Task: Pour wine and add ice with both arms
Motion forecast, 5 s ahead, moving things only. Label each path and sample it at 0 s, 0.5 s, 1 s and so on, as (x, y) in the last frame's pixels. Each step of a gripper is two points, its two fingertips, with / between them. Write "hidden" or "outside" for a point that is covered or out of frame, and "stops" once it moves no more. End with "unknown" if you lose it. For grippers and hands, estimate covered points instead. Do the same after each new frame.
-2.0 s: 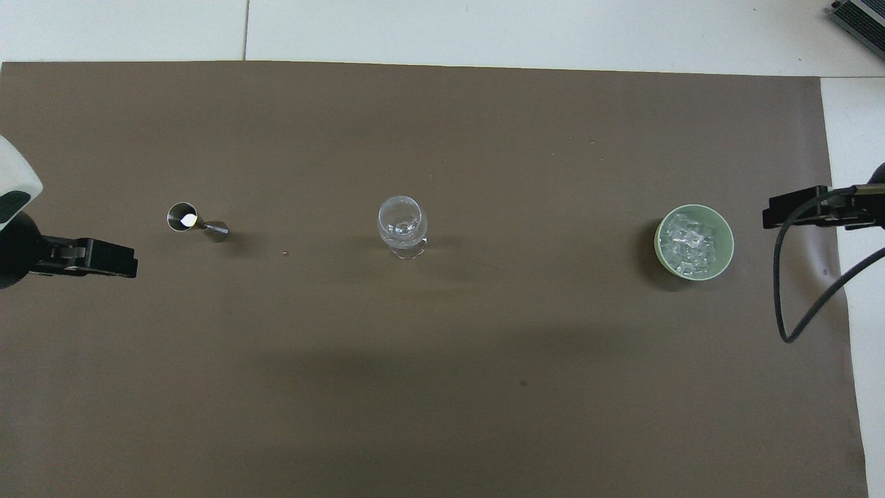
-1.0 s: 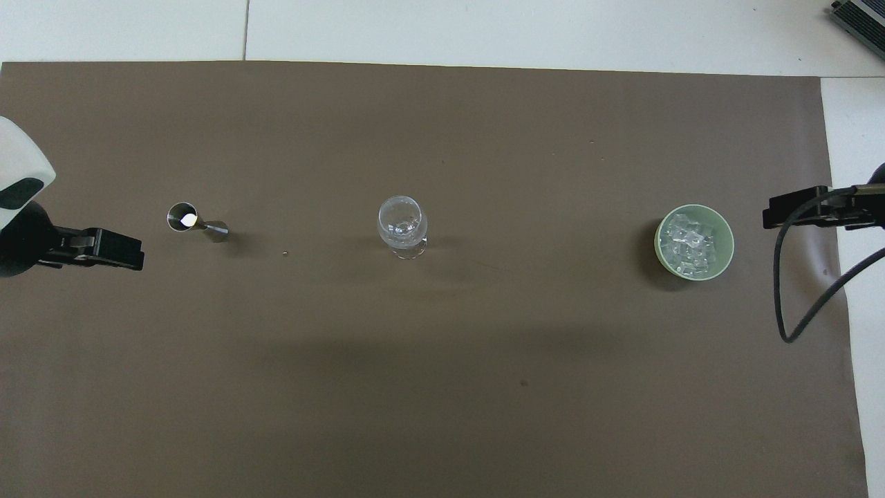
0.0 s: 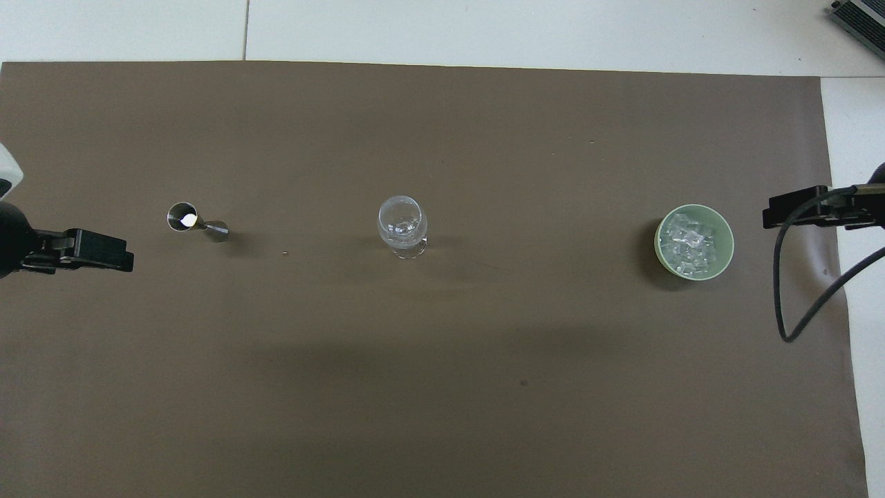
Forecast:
robot's left gripper: (126, 261)/(53, 264) (133, 275)/(67, 292) (134, 284)/(74, 313) (138, 264)/(98, 318) (132, 256)/(118, 317) (136, 254)/(149, 309) (144, 257)/(174, 299) (164, 249)/(198, 285) (180, 235)/(216, 269) (185, 219)/(222, 250) (180, 210)/(218, 241)

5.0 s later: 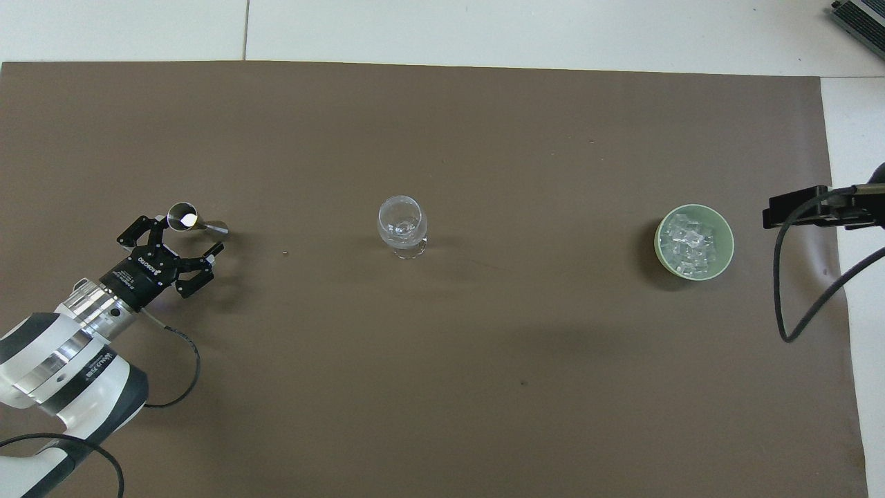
steel jigger: (196, 223) (196, 223) (196, 223) (196, 223) (196, 223) (197, 223) (199, 220) (198, 207) (228, 189) (270, 179) (321, 182)
robot's left gripper: (180, 210)/(218, 241) (185, 210)/(217, 235) (189, 209)/(219, 231) (197, 209)/(222, 228) (195, 210)/(219, 228) (198, 211)/(216, 224) (203, 214)/(212, 220) (201, 204)/(210, 211) (231, 183)/(240, 190) (270, 170)/(280, 177) (328, 173)/(338, 182)

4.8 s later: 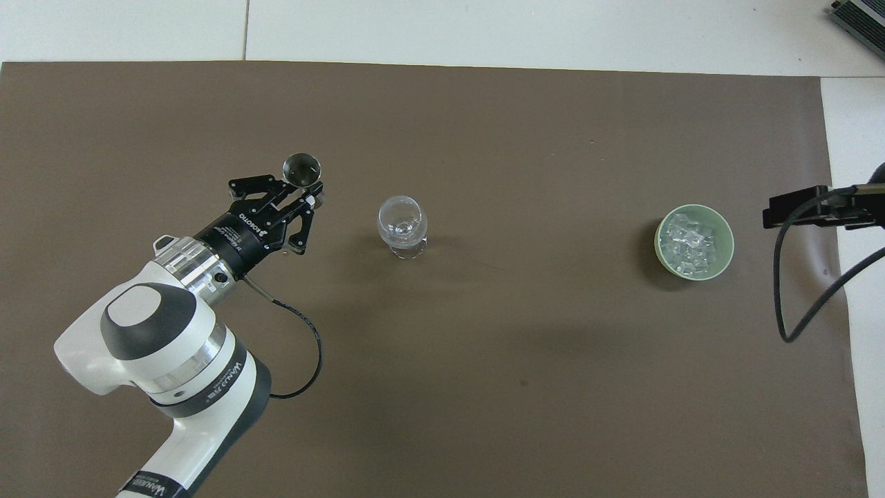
steel jigger: (306, 178) (350, 188) (362, 196) (371, 202) (374, 202) stops
robot's left gripper: (306, 172)/(316, 181) (350, 180)/(360, 190) (359, 183)/(368, 194) (370, 190)/(378, 201) (369, 188)/(376, 199) (370, 185)/(375, 197) (373, 180)/(377, 191) stops

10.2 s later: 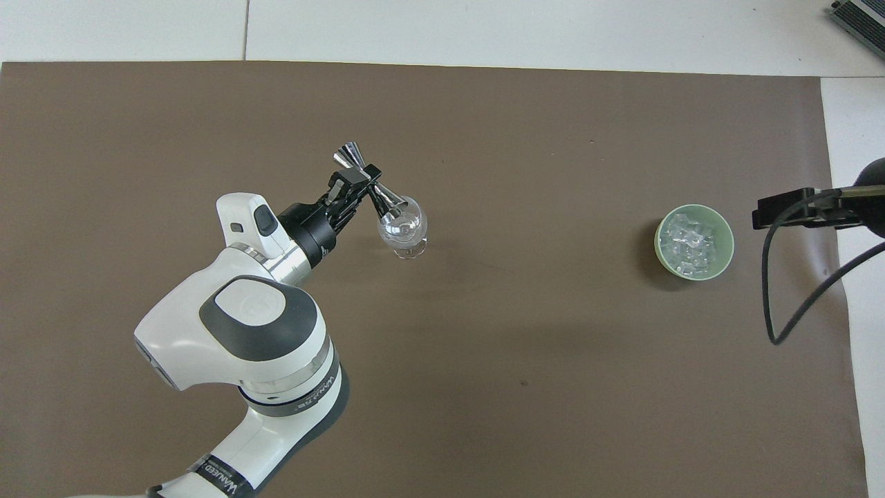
steel jigger: (372, 180) (370, 180) (355, 184) (324, 177) (301, 179) (285, 181) (269, 182) (252, 194) (234, 211) (213, 231) (208, 242)
robot's left gripper: (374, 166)/(371, 175) (364, 162)/(366, 173) (340, 168)/(346, 179) (314, 162)/(323, 172) (288, 168)/(298, 178) (285, 171)/(294, 181) (269, 171)/(279, 181) (249, 186)/(259, 195) (238, 205)/(247, 214) (217, 224)/(225, 233) (213, 237)/(220, 246)
robot's right gripper: (835, 219)/(758, 219) (856, 223)/(779, 220) (850, 215)/(778, 206) (826, 222)/(761, 211) (791, 232)/(734, 220) (780, 245)/(725, 233) (746, 243)/(702, 234) (721, 244)/(689, 239) (713, 247)/(683, 242) stops

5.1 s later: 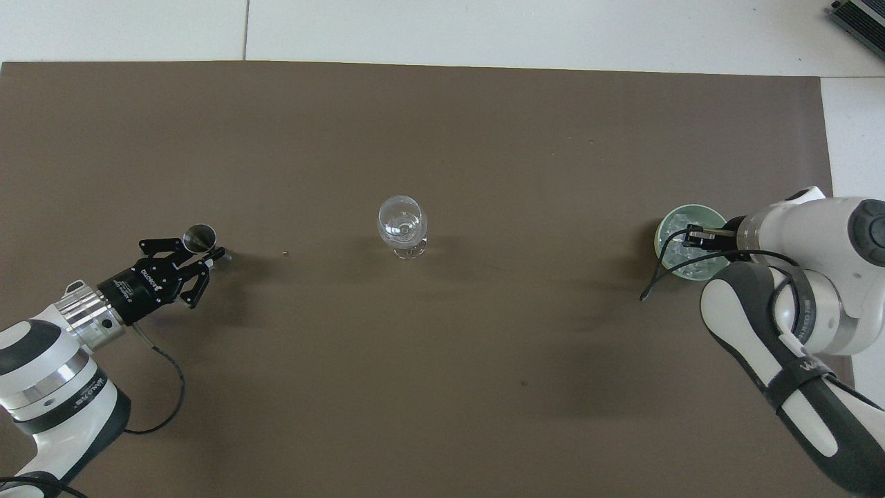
steel jigger: (207, 243) (205, 237) (202, 232) (197, 231) (190, 232) stops
clear ice cube: (693, 231) (693, 231) (694, 217) (638, 200) (559, 188) (484, 187) (435, 197) (405, 207) (393, 208) (391, 208) hidden
robot's left gripper: (213, 238)/(220, 247) (211, 230)/(218, 238) (207, 225)/(214, 233) (205, 224)/(212, 231) (197, 223)/(208, 235) (193, 222)/(211, 244) (174, 217)/(199, 260) (156, 212)/(165, 263) (135, 206)/(128, 257) (117, 207)/(88, 250) (93, 210)/(45, 244)
robot's right gripper: (707, 245)/(685, 240) (702, 246)/(688, 243) (704, 228)/(690, 224) (645, 210)/(629, 208) (568, 194)/(550, 195) (496, 190)/(478, 190) (431, 211)/(413, 210) (414, 213)/(396, 213) (398, 215)/(382, 215) (400, 214)/(380, 214) (405, 211)/(378, 211)

